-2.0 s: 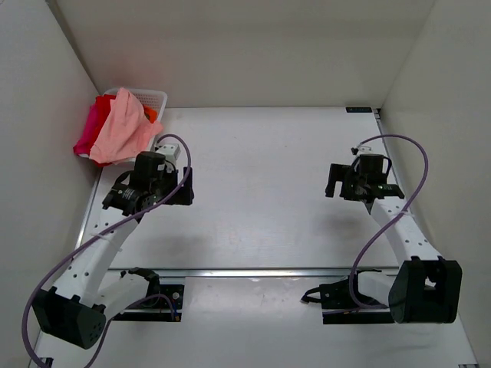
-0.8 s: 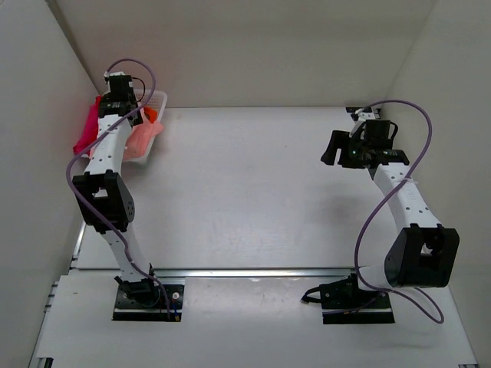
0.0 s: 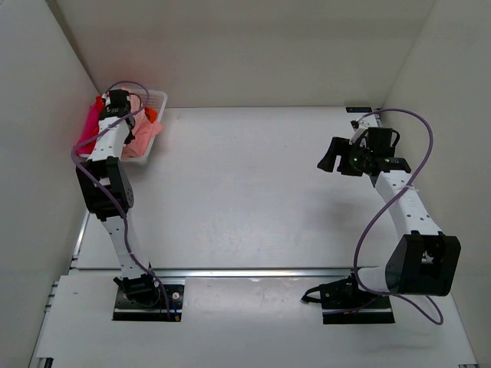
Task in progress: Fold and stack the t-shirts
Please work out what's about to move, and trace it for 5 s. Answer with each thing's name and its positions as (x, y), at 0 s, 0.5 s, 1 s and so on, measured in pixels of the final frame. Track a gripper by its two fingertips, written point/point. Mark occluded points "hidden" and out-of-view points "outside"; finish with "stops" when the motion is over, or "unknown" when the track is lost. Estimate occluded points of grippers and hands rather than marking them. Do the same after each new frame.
salmon pink t-shirt: (127, 130) (129, 129) (130, 129) (129, 122) (124, 113) (113, 103) (119, 119) (126, 126) (136, 134) (143, 144) (146, 146)
robot's left gripper: (117, 146)/(118, 146) (120, 93)/(124, 92) (100, 124)/(103, 123) (108, 119)/(108, 119) (99, 80)/(100, 80) (87, 82)/(88, 81) (102, 104)/(113, 100) (113, 92)/(114, 92) (98, 92)/(98, 92) (141, 128)/(157, 123) (137, 131)/(155, 125)
robot's right gripper: (319, 165)/(338, 168) (318, 162)/(335, 166) (318, 163)/(335, 166) (316, 166)/(333, 169) (314, 168)/(331, 171) (311, 169)/(328, 172) (310, 170)/(326, 173) (305, 175)/(321, 179) (299, 173)/(315, 176) (294, 175)/(309, 179) (293, 185)/(307, 189)

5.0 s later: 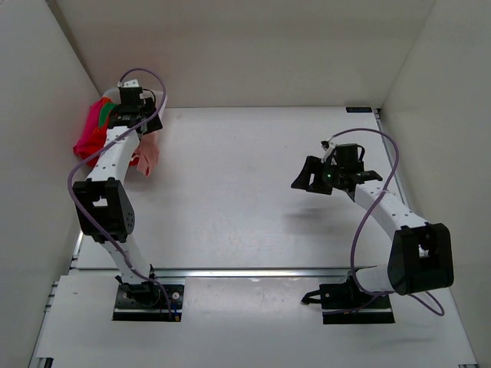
salmon pink t-shirt: (146, 146) (143, 127) (113, 77) (173, 75) (217, 194) (221, 208) (221, 208) (221, 208) (221, 208) (228, 198) (227, 170)
robot's left gripper: (137, 131)/(155, 125) (139, 99)/(139, 99) (91, 42)/(91, 42) (166, 38)/(166, 38) (194, 165)/(203, 157) (191, 181)/(203, 178) (193, 232)/(212, 229) (210, 216)/(226, 219) (221, 217)/(237, 224) (243, 152)/(243, 152) (237, 77)/(237, 77)
robot's right gripper: (293, 185)/(307, 189) (295, 183)/(309, 187) (290, 184)/(304, 187) (296, 178)/(310, 182) (310, 173)/(327, 178) (269, 193)/(286, 192) (255, 224)/(270, 222) (264, 218)/(279, 217) (266, 216)/(280, 215) (275, 208)/(289, 209) (274, 197)/(288, 195)

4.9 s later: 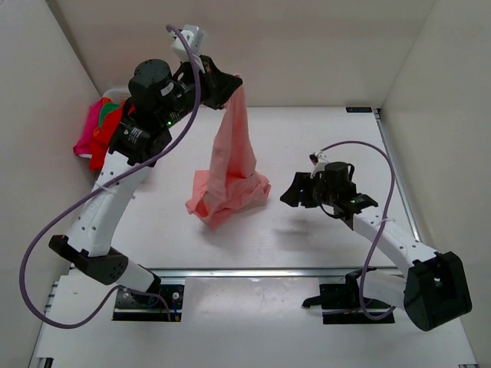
salmon pink t-shirt: (229, 170) (220, 170) (212, 176) (222, 161) (238, 137) (246, 124) (170, 176) (164, 188) (165, 189) (176, 180) (227, 149)
robot's left gripper: (241, 78)/(241, 78) (218, 83)/(218, 83) (196, 90)/(196, 90) (193, 90)/(193, 90) (179, 87)/(179, 87) (138, 51)/(138, 51) (150, 74)/(150, 74) (160, 114)/(160, 114) (160, 115)/(160, 115) (153, 110)/(153, 110) (116, 86)/(116, 86)
robot's right gripper: (281, 198)/(294, 197) (266, 183)/(279, 179) (249, 171)/(261, 169) (237, 183)/(242, 183) (262, 162)/(263, 162) (314, 120)/(318, 119) (295, 156)/(308, 154) (240, 179)/(252, 176) (225, 191)/(236, 189) (242, 182)/(244, 181) (372, 109)/(374, 109)

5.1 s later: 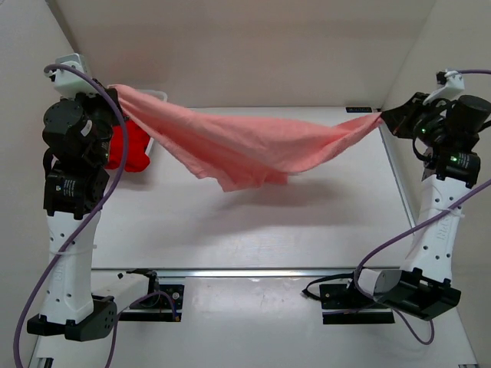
salmon pink t-shirt: (238, 143) (212, 158) (214, 174) (233, 180) (228, 141) (223, 204) (239, 209) (242, 204) (242, 202) (234, 184) (229, 176)
robot's left gripper: (113, 87)/(113, 87) (80, 79)/(80, 79) (17, 83)/(17, 83) (133, 86)/(133, 86) (94, 77)/(94, 77) (98, 66)/(98, 66) (170, 103)/(187, 102) (217, 192)/(224, 192) (223, 247)/(233, 246) (204, 195)/(212, 194) (188, 209)/(201, 206)
robot's right gripper: (382, 113)/(384, 113) (399, 115)/(401, 115) (395, 113)/(398, 113) (387, 121)/(390, 122) (387, 110)/(390, 110) (388, 111)/(391, 111) (335, 150)/(336, 150) (326, 155)/(328, 155) (323, 162)/(325, 162) (319, 164)/(321, 164) (310, 176)/(312, 176)

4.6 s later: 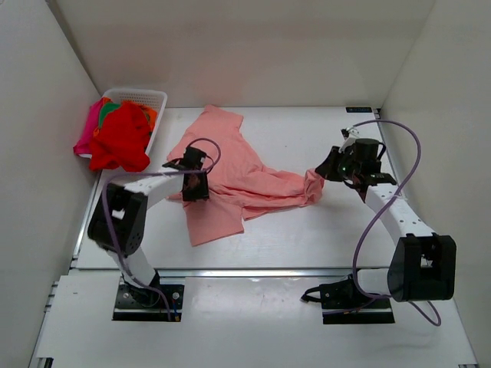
salmon pink t-shirt: (230, 176) (229, 176) (229, 176) (217, 162) (203, 146) (216, 156) (251, 189) (255, 186) (255, 159) stops
robot's left gripper: (196, 200)/(206, 199) (186, 223)/(202, 220) (198, 234)/(209, 232) (199, 214)/(199, 214) (128, 76)/(128, 76) (87, 81)/(87, 81) (148, 76)/(148, 76) (208, 95)/(211, 94) (186, 124)/(202, 117) (183, 210)/(200, 206) (183, 224)/(201, 220)
robot's right gripper: (317, 169)/(318, 169) (308, 176)/(310, 177) (307, 181)/(309, 181) (313, 175)/(314, 176) (370, 94)/(372, 94) (408, 102)/(412, 101) (383, 107)/(386, 107) (337, 121)/(340, 121) (335, 135)/(356, 140) (330, 183)/(346, 188) (330, 198)/(346, 204)

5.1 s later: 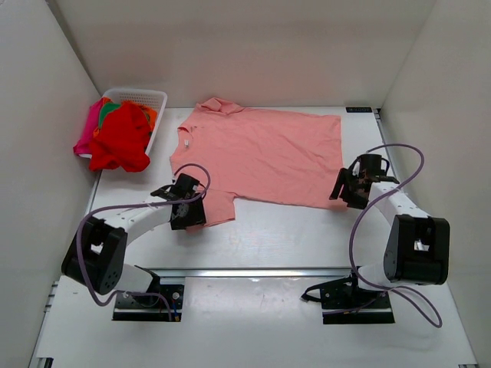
salmon pink t-shirt: (255, 159) (255, 161) (256, 168) (257, 176) (256, 176) (255, 169) (255, 166) stops
robot's left gripper: (186, 227)/(202, 223) (196, 226)/(196, 226) (190, 219)/(190, 219) (186, 232)/(186, 232) (186, 200)/(186, 200) (189, 173)/(189, 173) (189, 157)/(189, 157) (185, 161)/(187, 160) (171, 144)/(183, 138) (169, 209)/(187, 203) (168, 204)/(186, 198)
robot's right gripper: (332, 198)/(348, 204) (336, 205)/(340, 207) (340, 206)/(342, 207) (341, 220)/(343, 221) (342, 217)/(344, 218) (340, 194)/(342, 195) (338, 189)/(340, 190) (333, 179)/(339, 182) (338, 172)/(350, 177) (326, 193)/(343, 201) (327, 195)/(340, 203)

